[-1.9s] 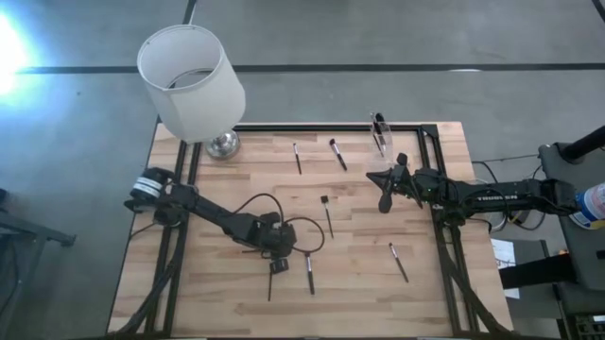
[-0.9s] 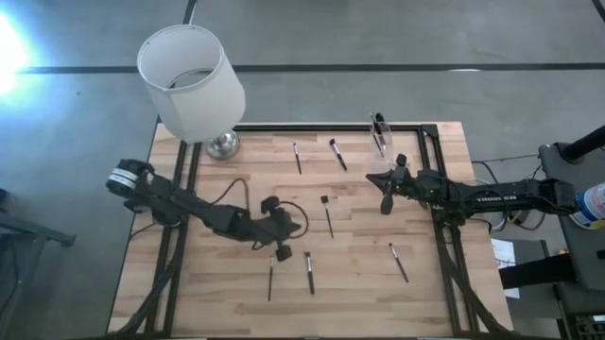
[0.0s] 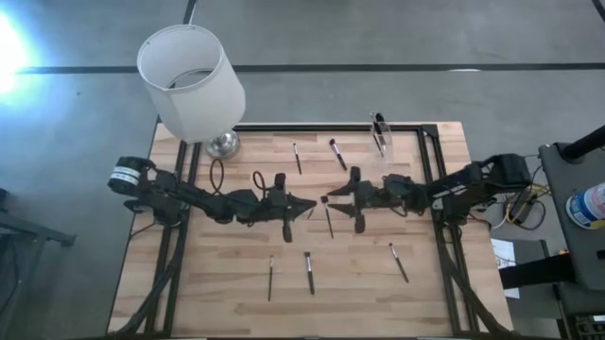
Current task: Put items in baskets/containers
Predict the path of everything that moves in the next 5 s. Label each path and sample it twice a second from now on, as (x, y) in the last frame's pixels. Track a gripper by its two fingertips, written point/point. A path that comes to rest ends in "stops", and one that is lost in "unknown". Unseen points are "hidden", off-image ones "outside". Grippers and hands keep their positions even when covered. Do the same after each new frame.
thin black makeup brush: (312, 209) (319, 202) (327, 195) (350, 163) (379, 130) (380, 136) stops
robot's left gripper: (315, 201)/(315, 201) (314, 202)/(314, 202) (313, 198)/(313, 198) (294, 194)/(294, 197) (291, 194)/(291, 196) (291, 194)/(291, 196) (291, 194)/(291, 197) (291, 194)/(291, 196) (284, 204)/(284, 206) stops
robot's right gripper: (328, 205)/(327, 195) (312, 211)/(310, 200) (314, 205)/(314, 204) (345, 159)/(345, 158) (379, 121)/(379, 121) (372, 128)/(372, 128) (371, 130)/(373, 128) (371, 137)/(371, 136) (366, 182)/(366, 182) (393, 232)/(394, 230) (392, 249)/(397, 243)

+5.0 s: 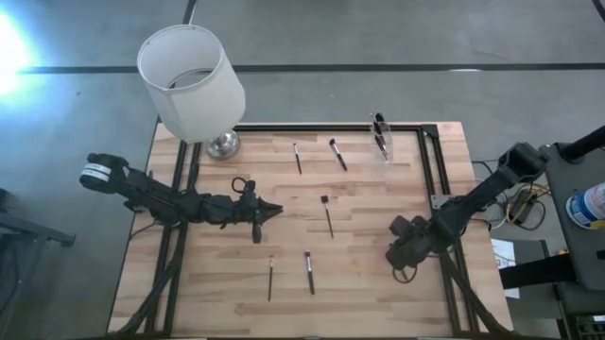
black and silver makeup brush: (399, 263) (399, 263) (396, 260) (375, 237) (353, 188) (370, 147) (378, 133) (379, 137) stops
robot's left gripper: (282, 208)/(283, 210) (282, 208)/(283, 210) (282, 208)/(283, 210) (282, 208)/(283, 210) (282, 207)/(283, 209) (282, 208)/(282, 210) (282, 208)/(282, 210) (282, 208)/(282, 210) (282, 216)/(282, 217) (270, 239)/(271, 241) (270, 255)/(276, 259)
robot's right gripper: (392, 249)/(397, 243) (388, 248)/(392, 243) (383, 251)/(383, 251) (360, 231)/(361, 231) (347, 171)/(347, 170) (372, 126)/(372, 126) (373, 127)/(374, 127) (372, 129)/(374, 127) (375, 133)/(377, 131) (376, 146)/(377, 146) (377, 149)/(377, 149)

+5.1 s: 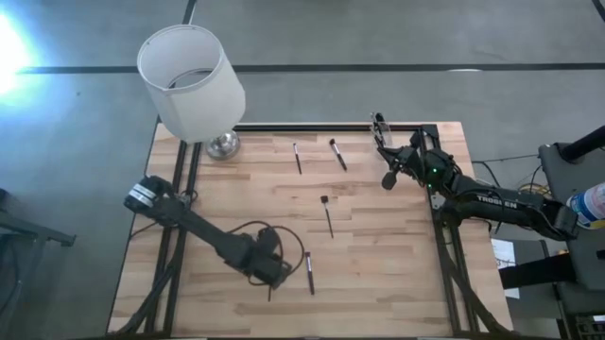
thin black makeup brush: (270, 279) (264, 275) (259, 272) (266, 265) (283, 254) (300, 243) (296, 243) (293, 244) (298, 241) (297, 240) (295, 233)
robot's left gripper: (270, 254)/(276, 259) (270, 257)/(276, 261) (267, 257)/(269, 259) (272, 252)/(272, 252) (281, 243)/(281, 243) (306, 233)/(306, 233) (306, 236)/(306, 236) (303, 237)/(306, 242) (311, 227)/(313, 232) (312, 226)/(314, 231) (309, 224)/(309, 224)
robot's right gripper: (377, 149)/(377, 149) (377, 149)/(377, 149) (377, 149)/(377, 149) (377, 150)/(377, 149) (376, 151)/(376, 151) (368, 169)/(368, 169) (361, 185)/(361, 185) stops

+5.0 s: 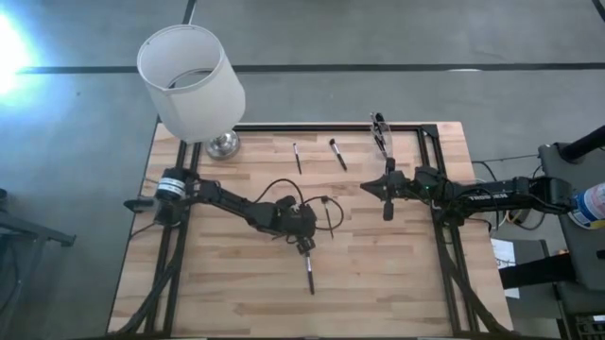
thin black makeup brush: (295, 232) (308, 225) (316, 214) (316, 212) (316, 211) (318, 208) (344, 176) (360, 159) (377, 142) (382, 140) (382, 141)
robot's left gripper: (309, 223)/(309, 223) (324, 219)/(324, 219) (326, 206)/(326, 206) (324, 202)/(324, 202) (324, 203)/(324, 203) (322, 198)/(322, 199) (296, 192)/(296, 195) (290, 193)/(290, 193) stops
robot's right gripper: (360, 187)/(360, 186) (360, 190)/(360, 190) (357, 202)/(356, 198) (327, 215)/(326, 204) (315, 214)/(314, 205) (317, 210)/(317, 210) (344, 171)/(344, 171) (384, 124)/(384, 124) (377, 130)/(377, 130) (378, 136)/(379, 135) (380, 136)/(385, 132)

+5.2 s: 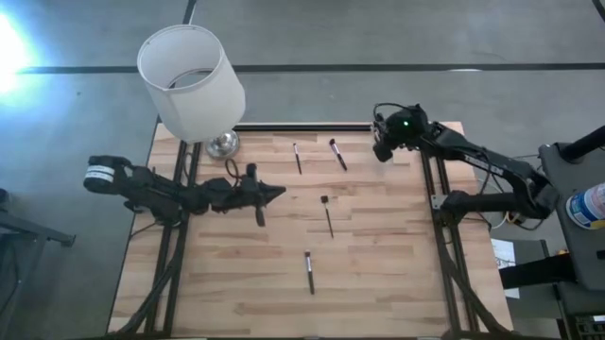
thick black and silver makeup brush: (338, 155) (338, 155) (338, 155) (338, 155) (338, 155) (340, 154) (348, 160) (357, 169) (380, 159) (392, 150) (389, 150)
robot's right gripper: (381, 135)/(384, 133) (348, 144)/(348, 144) (334, 145)/(334, 144) (330, 146)/(336, 140) (328, 144)/(333, 140) (330, 144)/(331, 143) (328, 139)/(328, 139) (343, 162)/(343, 162) (382, 150)/(382, 149) (391, 140)/(392, 140) (389, 139)/(389, 138)

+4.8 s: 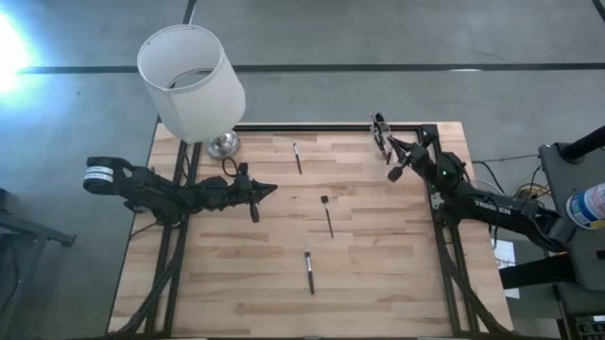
thick black and silver makeup brush: (390, 150) (388, 150) (382, 152) (379, 154) stops
robot's right gripper: (389, 139)/(389, 139) (385, 140)/(385, 140) (376, 139)/(376, 139) (374, 141)/(376, 138) (373, 142)/(377, 137) (375, 139)/(376, 137) (381, 137)/(381, 137) (381, 140)/(381, 139) (367, 150)/(367, 150) (344, 170)/(344, 170) (335, 197)/(338, 192)

